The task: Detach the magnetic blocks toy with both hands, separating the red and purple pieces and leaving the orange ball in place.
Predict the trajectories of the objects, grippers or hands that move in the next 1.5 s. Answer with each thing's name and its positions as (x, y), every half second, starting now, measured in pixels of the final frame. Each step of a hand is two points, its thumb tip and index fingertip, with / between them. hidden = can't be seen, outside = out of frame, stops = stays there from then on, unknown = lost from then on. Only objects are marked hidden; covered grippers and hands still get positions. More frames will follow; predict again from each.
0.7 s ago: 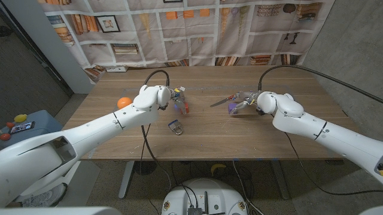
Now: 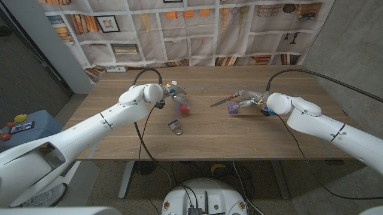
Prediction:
left robot hand: (190, 109)/(186, 94) (189, 102)/(185, 90) (186, 97)/(180, 85) (184, 90)/(176, 81)
right robot hand: (232, 108)/(234, 96) (230, 103)/(233, 91) (227, 97)/(233, 86) (229, 89)/(234, 83)

